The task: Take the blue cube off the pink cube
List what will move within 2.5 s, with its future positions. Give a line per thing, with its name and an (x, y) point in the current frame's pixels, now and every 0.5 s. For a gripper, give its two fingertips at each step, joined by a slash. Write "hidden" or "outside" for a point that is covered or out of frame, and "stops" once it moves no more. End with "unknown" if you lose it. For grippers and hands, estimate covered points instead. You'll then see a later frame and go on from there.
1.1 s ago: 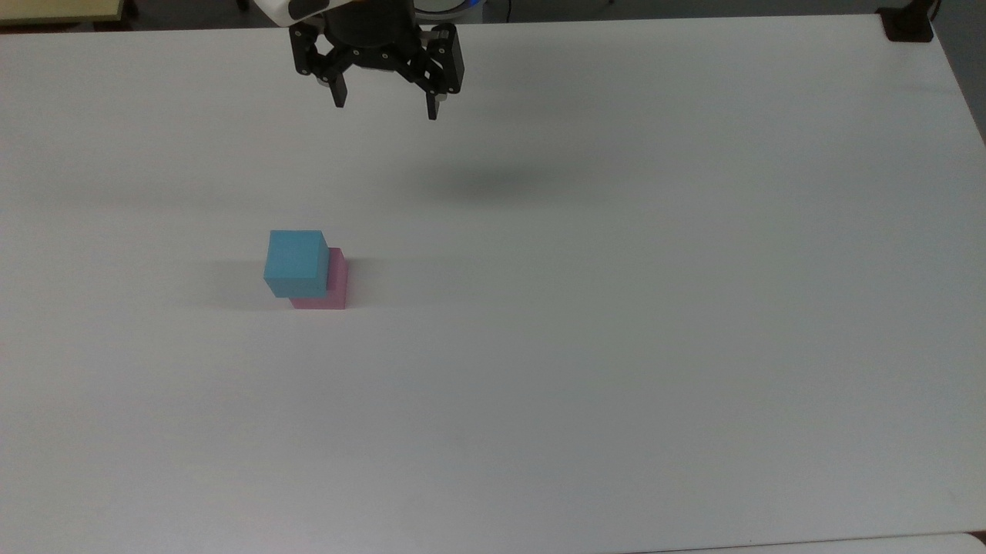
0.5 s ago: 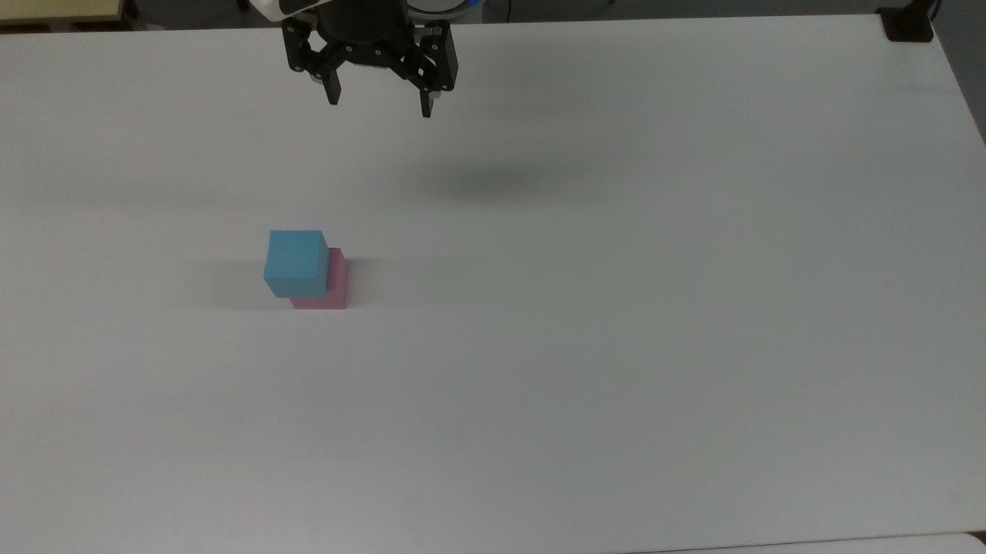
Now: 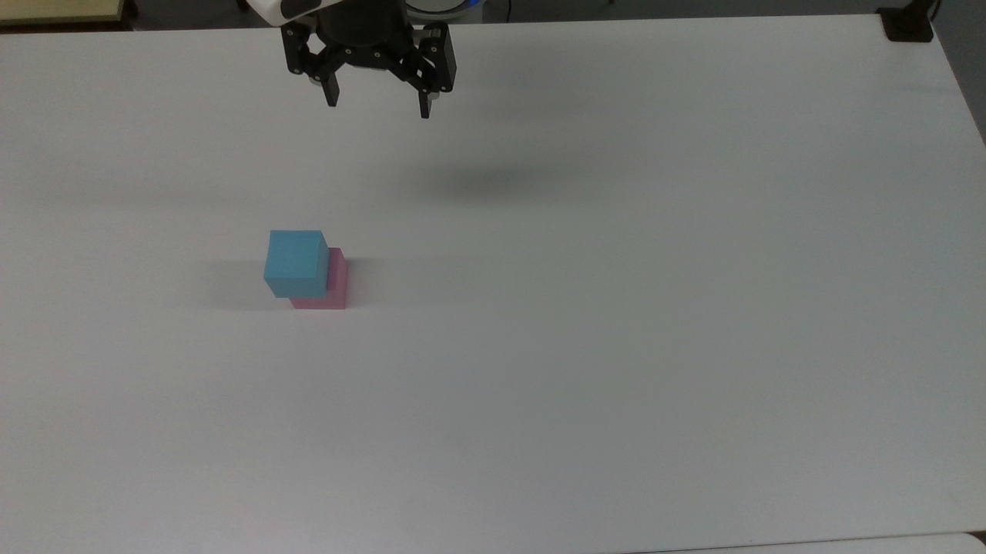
blue cube: (297, 263) (297, 263) (297, 264) (306, 265) (431, 274) (481, 277)
gripper: (339, 104)/(422, 114) (288, 167)/(368, 176) (268, 245)/(342, 253) (279, 265)/(324, 270) (405, 274)/(448, 276) (458, 276)/(508, 278)

